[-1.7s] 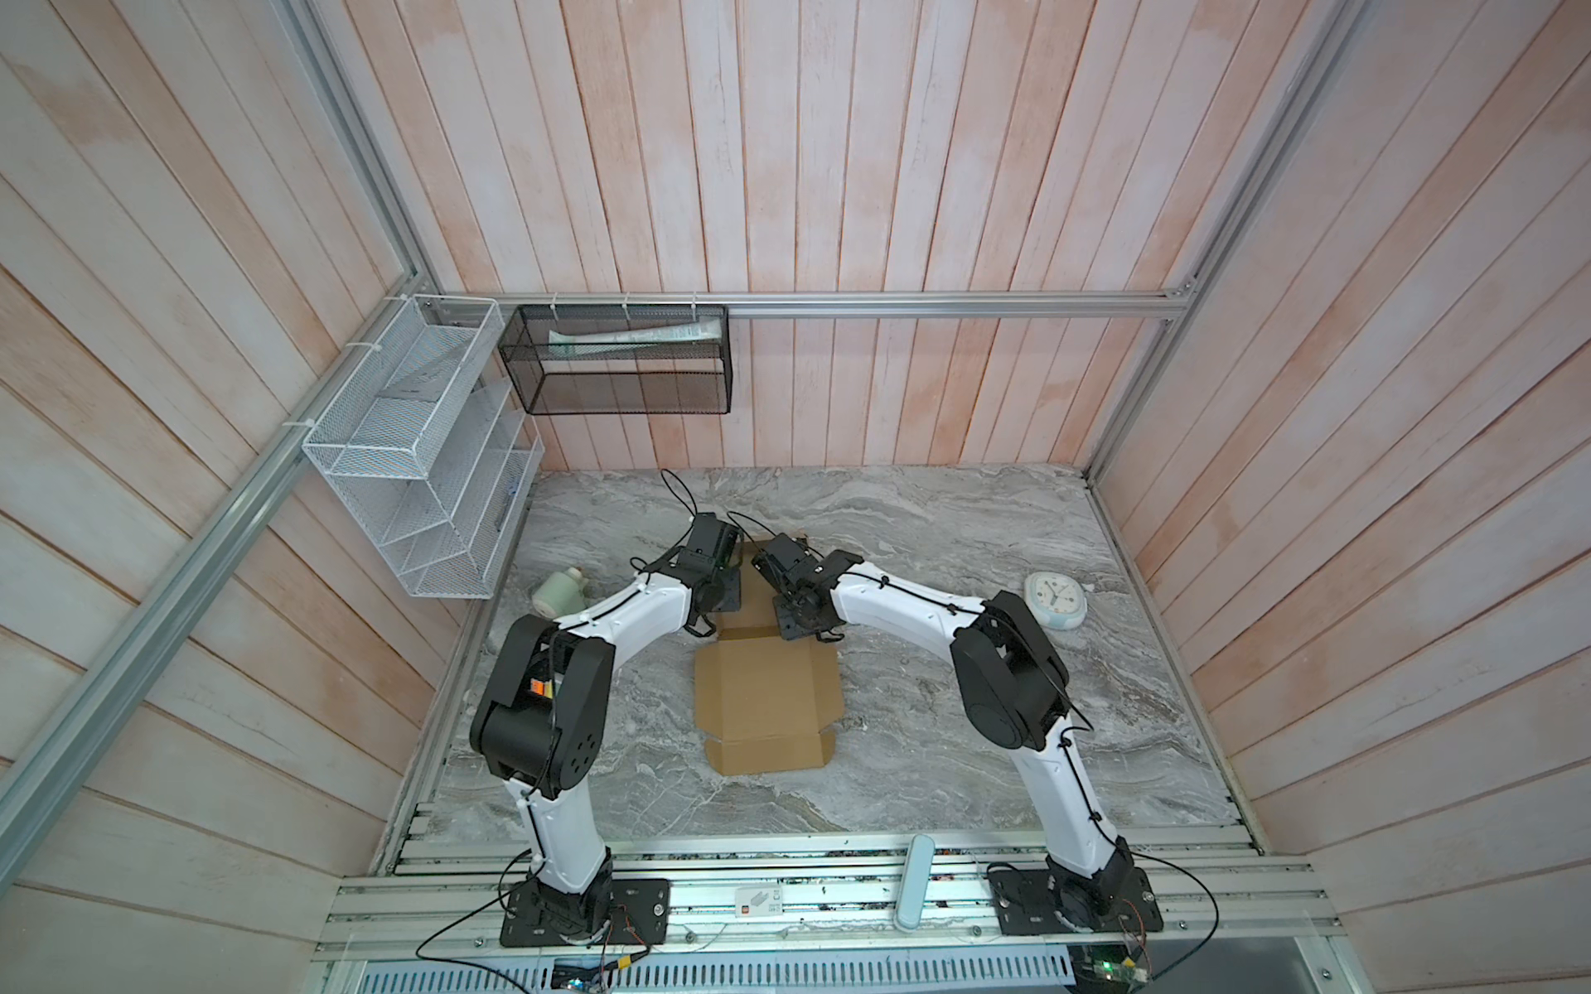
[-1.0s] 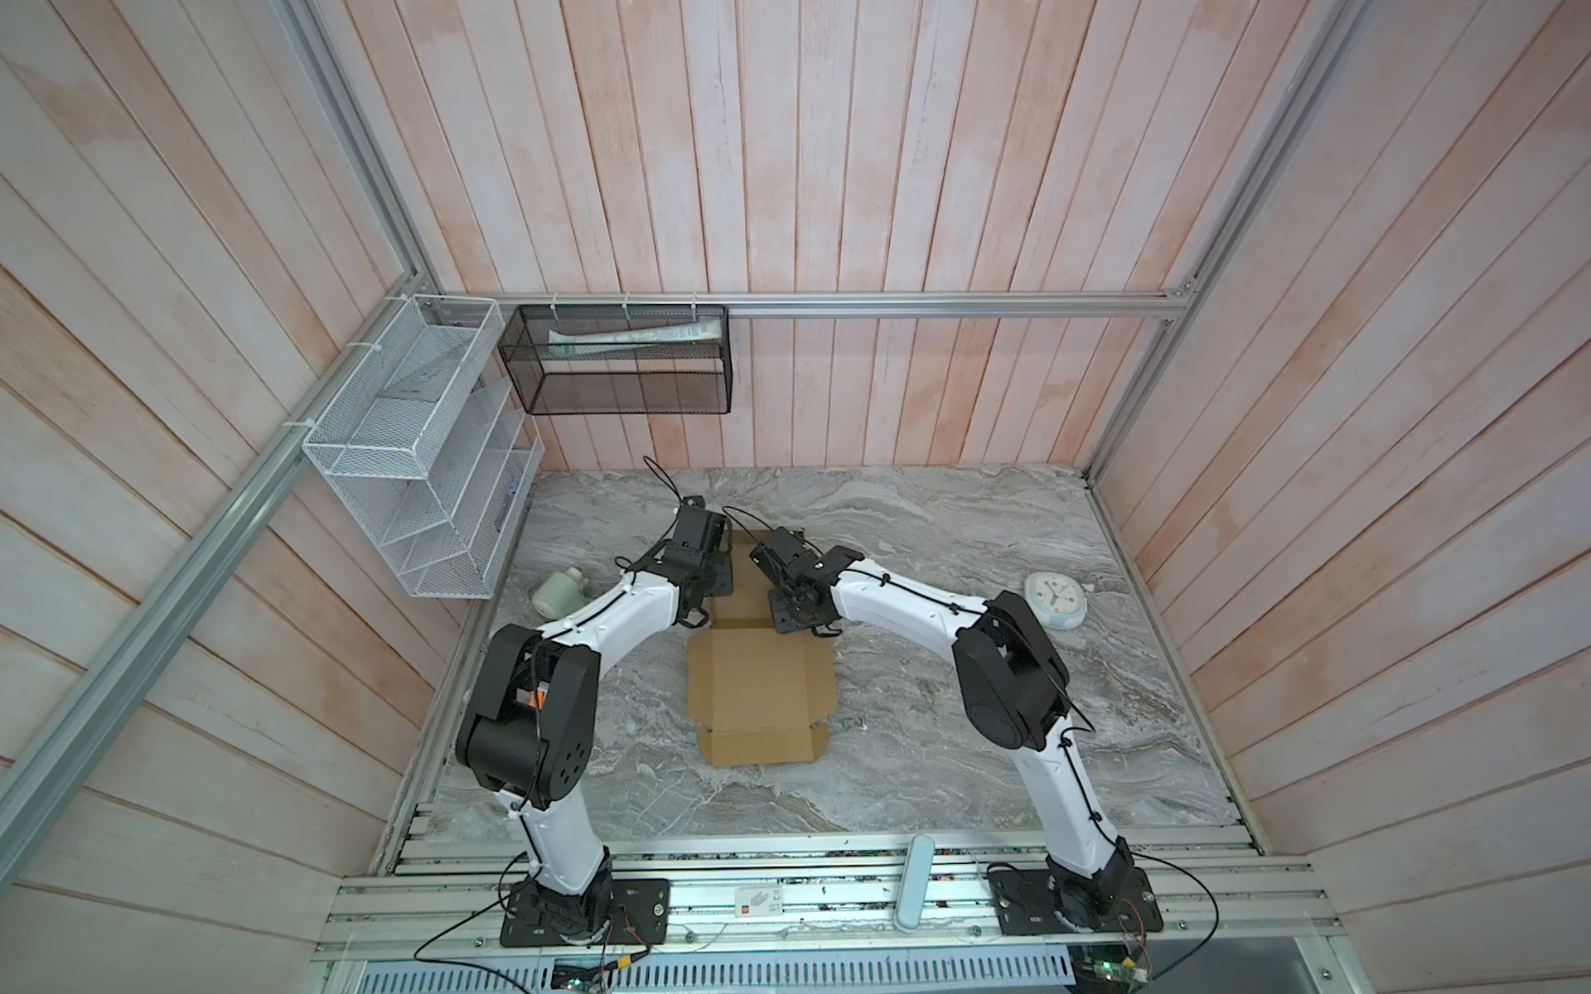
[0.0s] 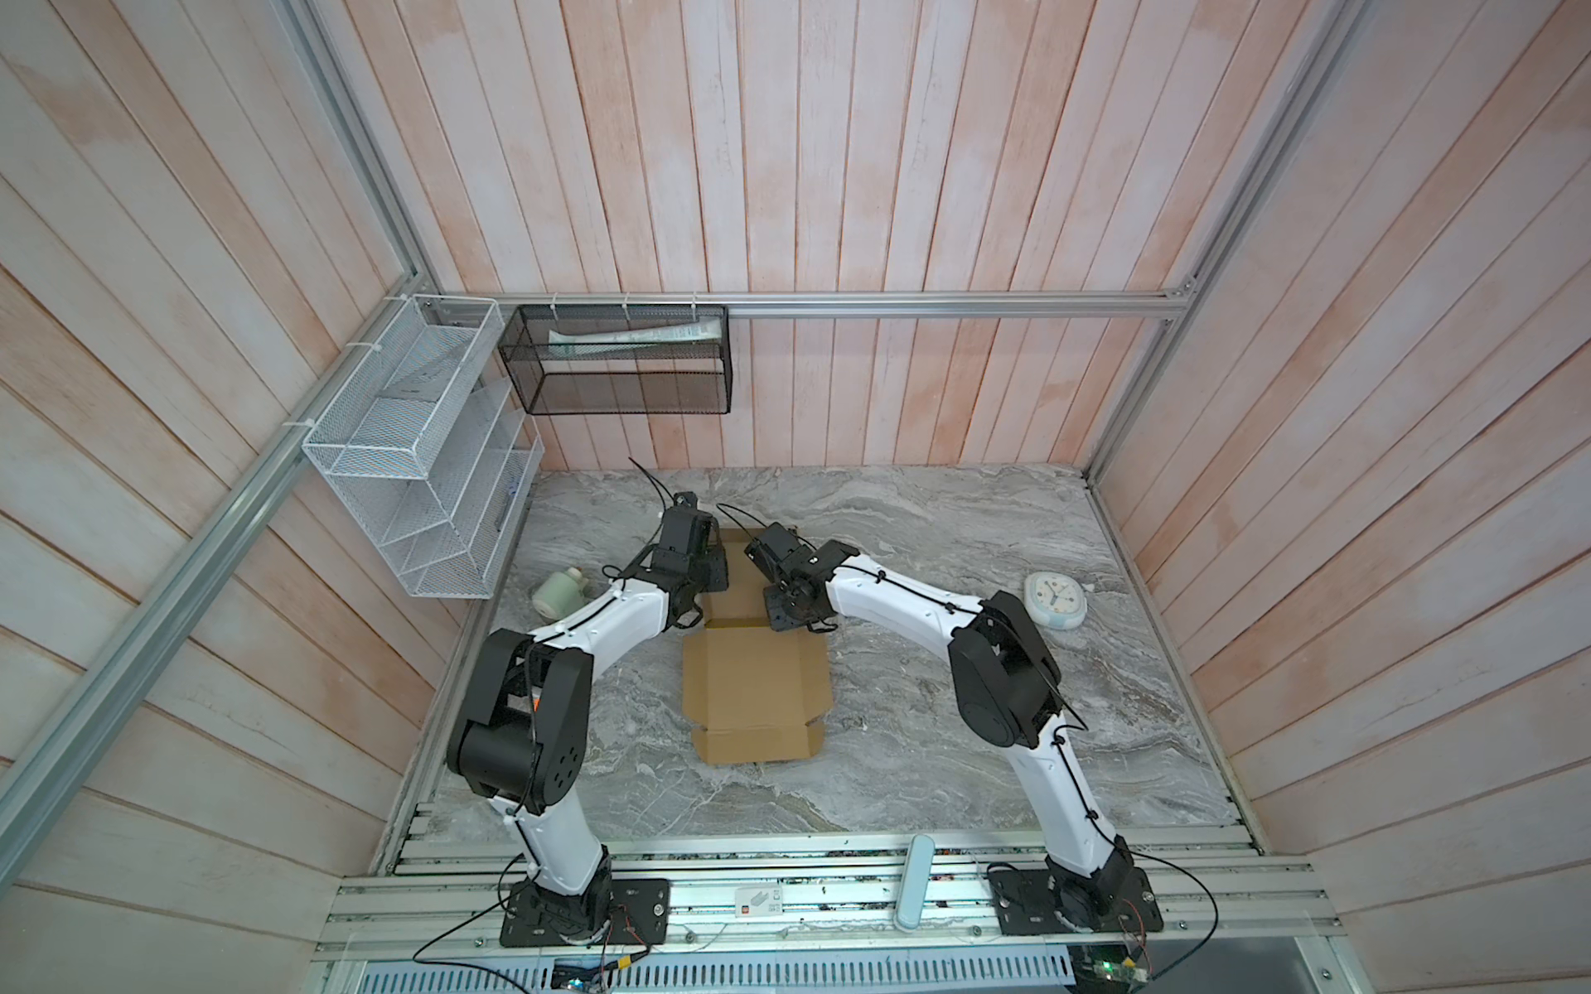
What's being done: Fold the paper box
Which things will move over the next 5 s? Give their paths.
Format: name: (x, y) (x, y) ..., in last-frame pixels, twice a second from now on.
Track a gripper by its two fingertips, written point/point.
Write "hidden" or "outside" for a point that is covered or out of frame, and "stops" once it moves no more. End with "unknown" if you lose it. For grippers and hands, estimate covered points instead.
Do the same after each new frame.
robot's right gripper: (792, 611)/(795, 610) (792, 610)/(796, 609) (790, 607)/(794, 606) (789, 603)/(792, 603) (791, 606)/(794, 605) (792, 606)/(795, 606) (788, 611)/(793, 610) (784, 611)/(795, 609) (780, 605)/(804, 601) (779, 580)/(805, 579) (779, 573)/(804, 573)

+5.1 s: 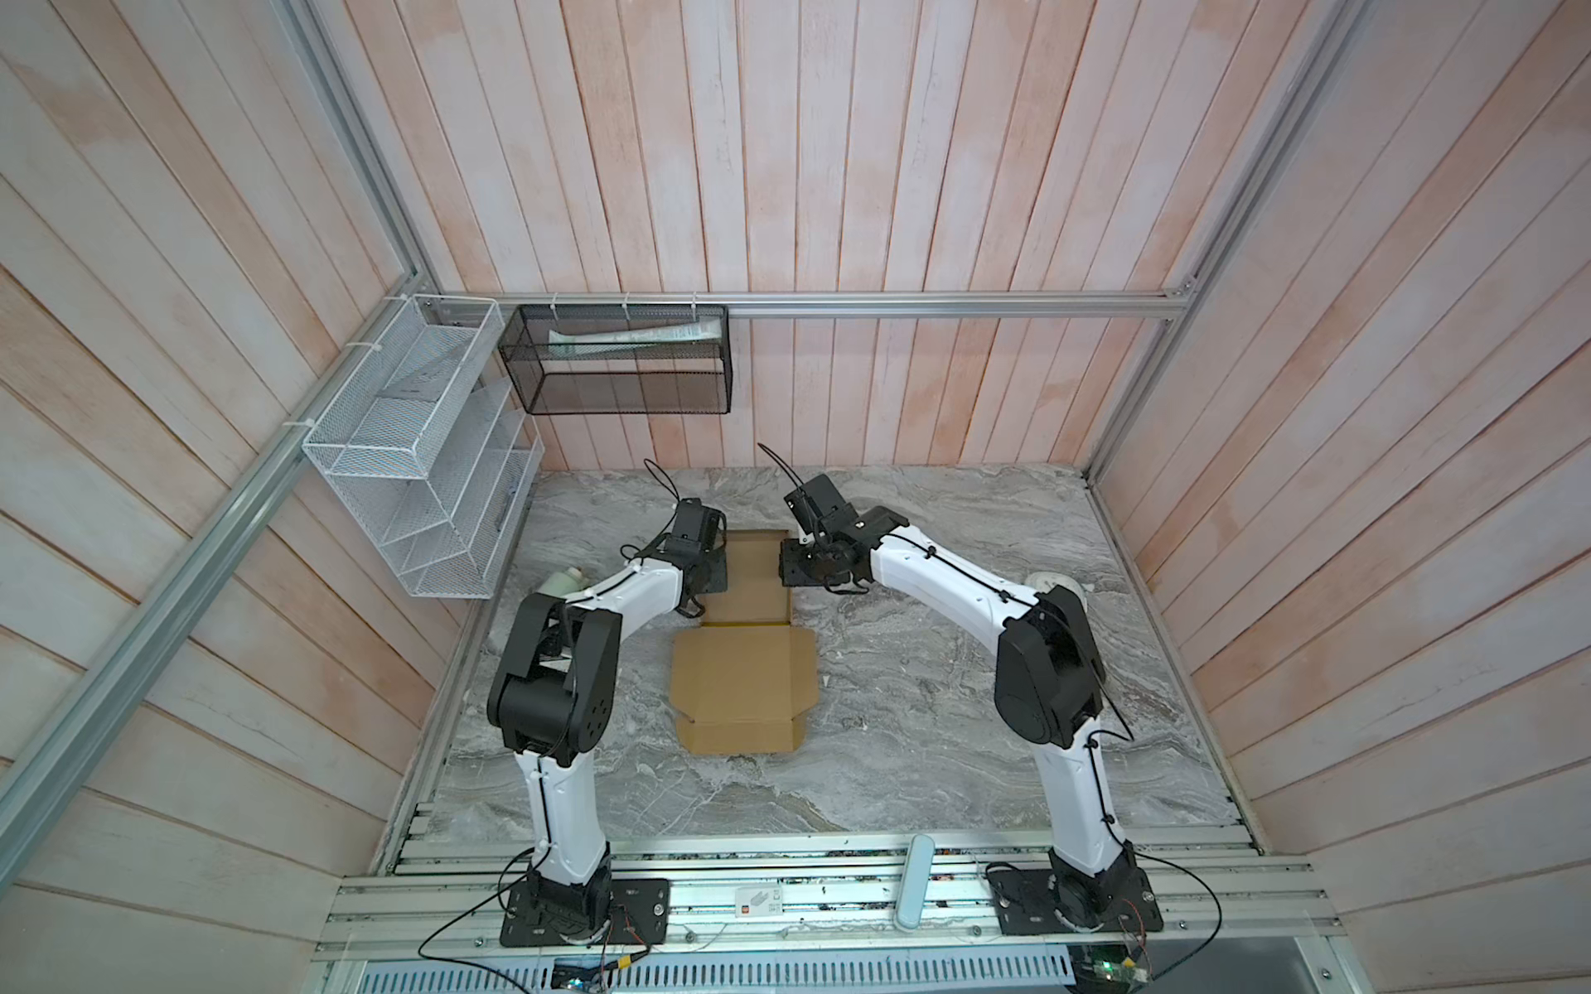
brown cardboard box: (746, 646) (743, 643) (743, 637) (749, 618) (741, 604) stops
robot's left gripper: (694, 571)/(707, 570) (691, 569)/(709, 568) (692, 561)/(712, 560) (699, 550)/(720, 550) (699, 527)/(722, 525) (678, 510)/(702, 506) (642, 549)/(668, 543) (623, 638)/(650, 628) (657, 705)/(680, 693) (678, 698)/(698, 686) (688, 662)/(707, 650)
robot's right gripper: (780, 571)/(805, 571) (782, 557)/(808, 558) (786, 560)/(811, 562) (795, 562)/(820, 564) (797, 558)/(822, 560) (802, 562)/(826, 563) (803, 542)/(828, 540) (779, 544)/(804, 539) (774, 556)/(798, 551) (764, 563)/(787, 556) (766, 580)/(786, 573)

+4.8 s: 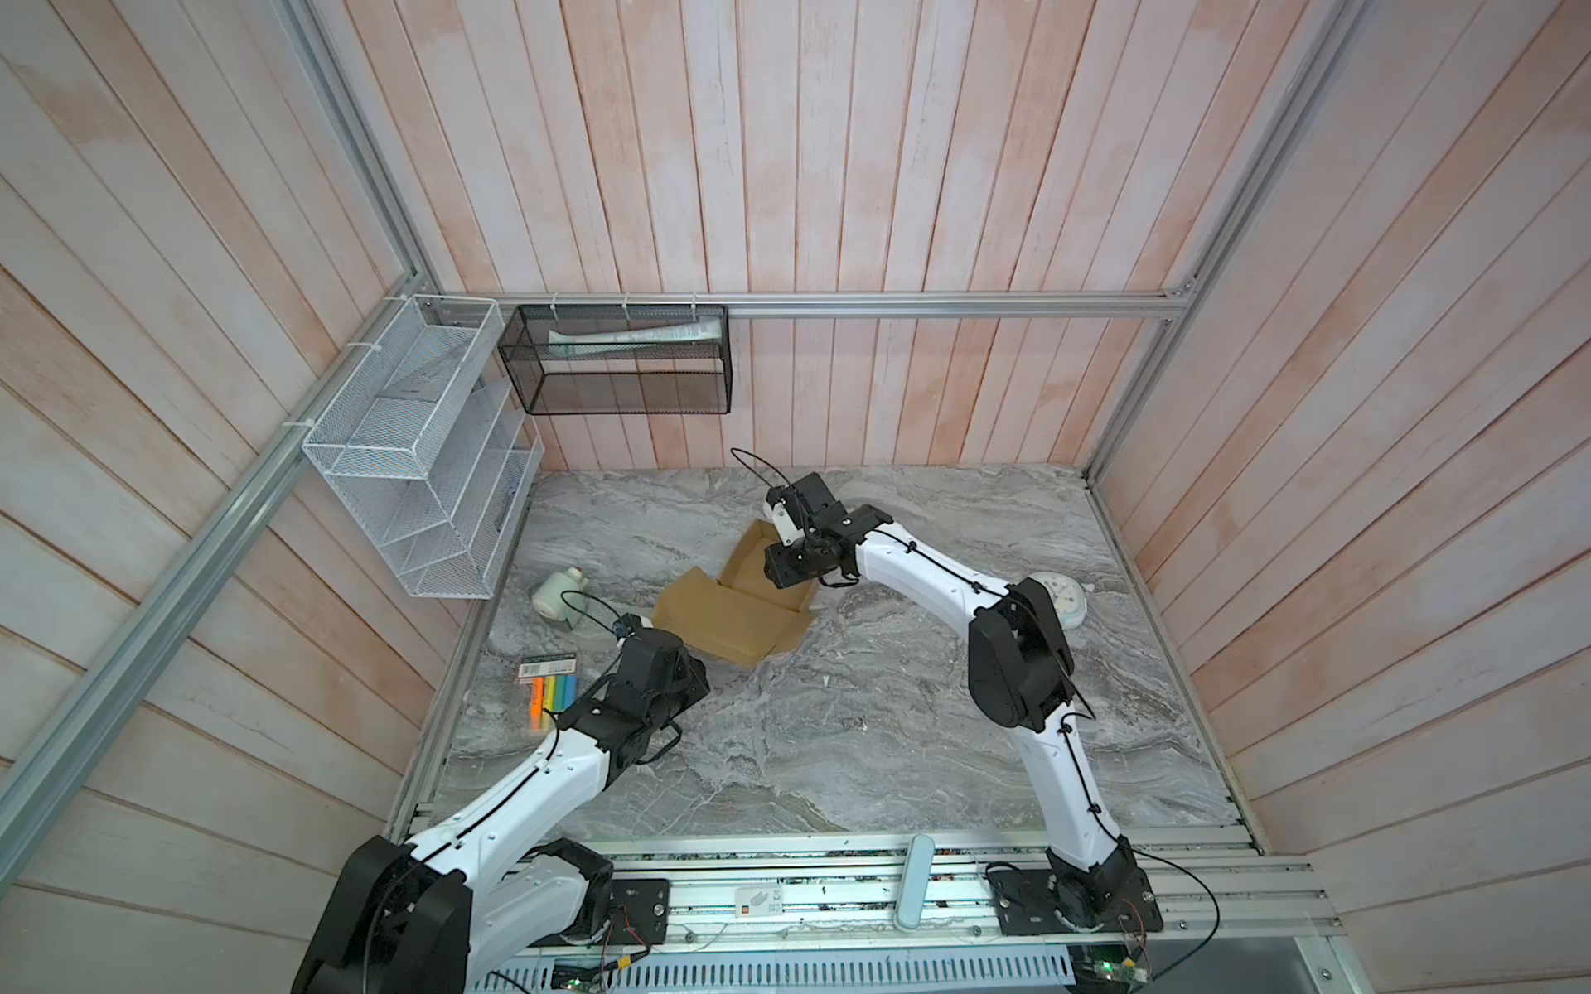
brown cardboard box: (743, 599) (751, 584) (757, 578) (770, 573) (784, 568) (791, 570) stops
robot's left gripper: (683, 679)/(702, 666) (695, 633)/(713, 622) (692, 601)/(710, 589) (706, 570)/(723, 560) (719, 555)/(736, 545) (730, 538)/(746, 530) (721, 543)/(737, 535) (699, 561)/(718, 552) (717, 585)/(740, 580) (728, 597)/(752, 594) (742, 599)/(766, 598)
robot's right gripper: (765, 573)/(786, 566) (769, 602)/(789, 595) (759, 597)/(779, 591) (751, 594)/(771, 590) (750, 596)/(769, 592) (746, 599)/(765, 596) (750, 600)/(769, 597) (763, 598)/(783, 595) (768, 586)/(788, 583) (763, 563)/(783, 561) (759, 555)/(779, 553)

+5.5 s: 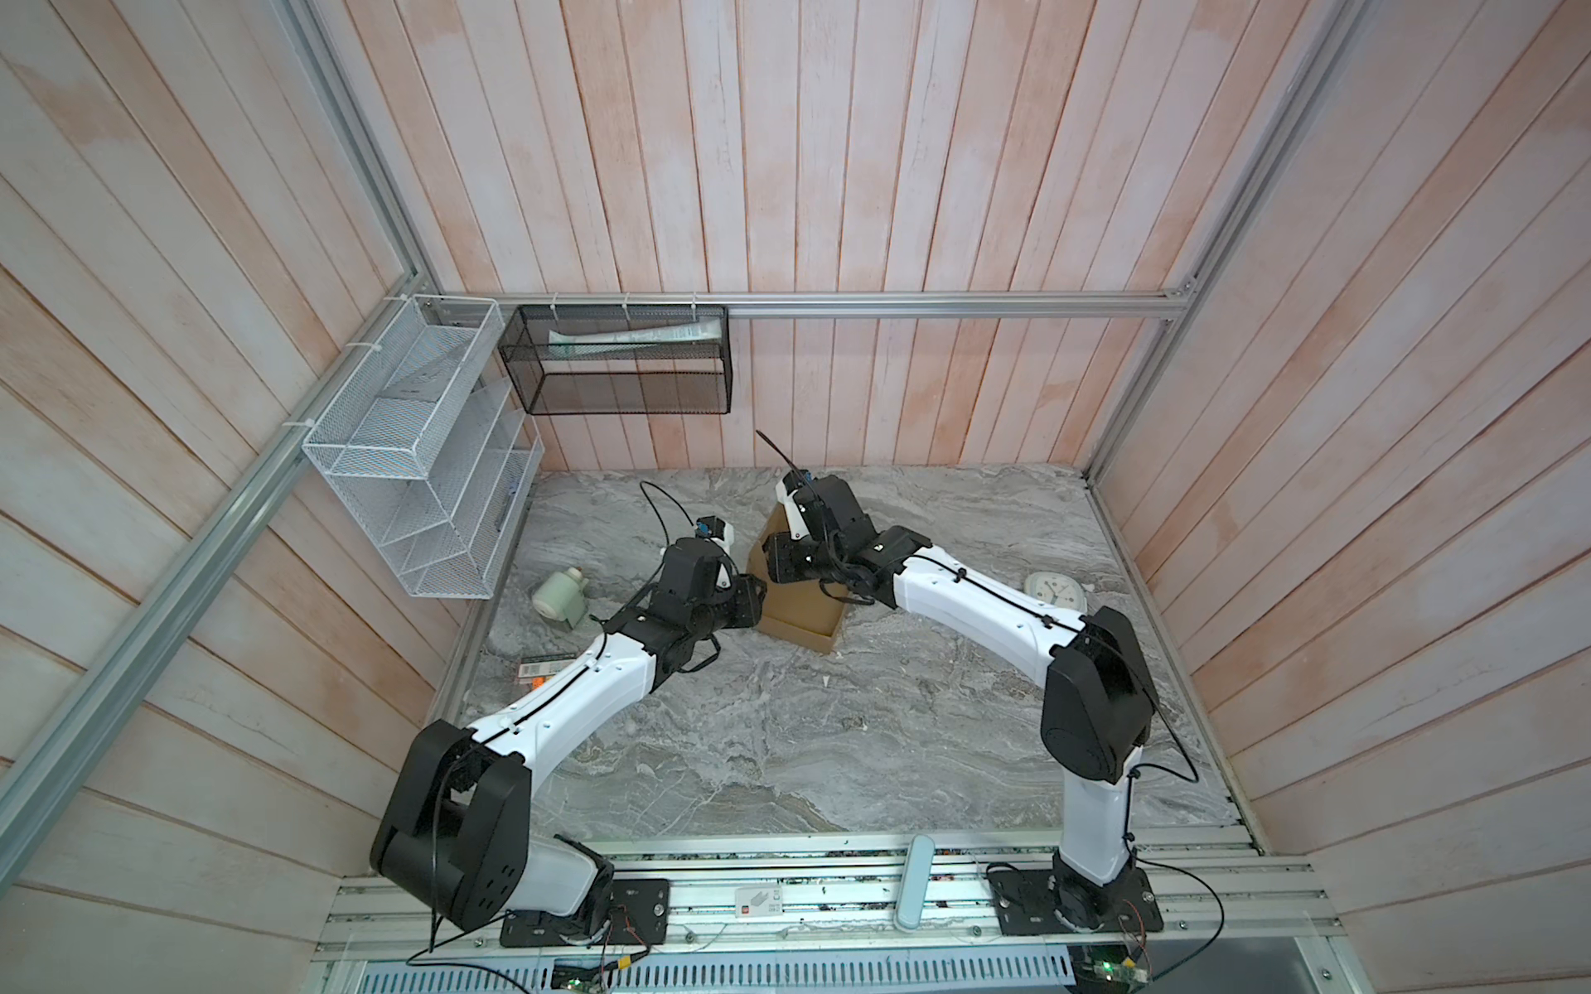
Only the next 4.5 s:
robot's left gripper: (742, 589)/(765, 587) (748, 575)/(765, 574) (750, 575)/(758, 575) (738, 568)/(741, 568) (738, 560)/(739, 561) (752, 560)/(752, 560) stops
robot's right gripper: (759, 554)/(778, 552) (758, 552)/(778, 550) (763, 549)/(784, 547) (807, 543)/(829, 542) (857, 534)/(879, 534) (853, 520)/(881, 514) (848, 518)/(875, 509) (848, 519)/(865, 514) stops

